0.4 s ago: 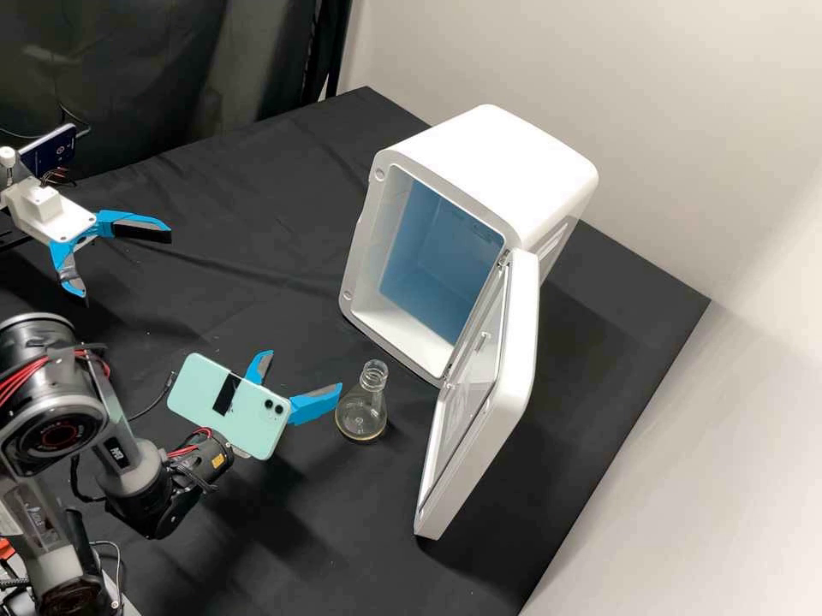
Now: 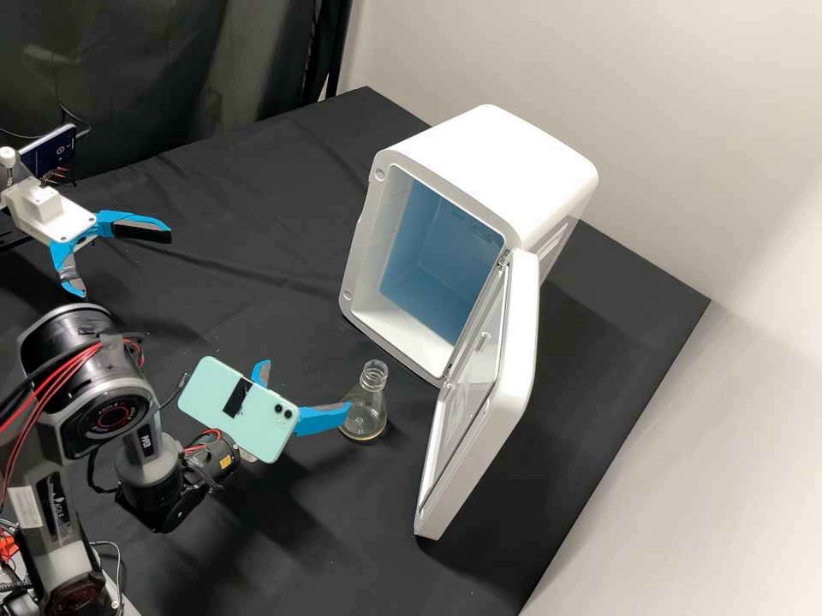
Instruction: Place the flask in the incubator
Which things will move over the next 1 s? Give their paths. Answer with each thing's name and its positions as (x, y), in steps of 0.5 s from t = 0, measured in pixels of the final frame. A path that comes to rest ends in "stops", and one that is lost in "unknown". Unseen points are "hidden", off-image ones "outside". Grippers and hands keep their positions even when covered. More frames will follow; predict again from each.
robot's right gripper: (305, 413) (356, 420) (389, 424)

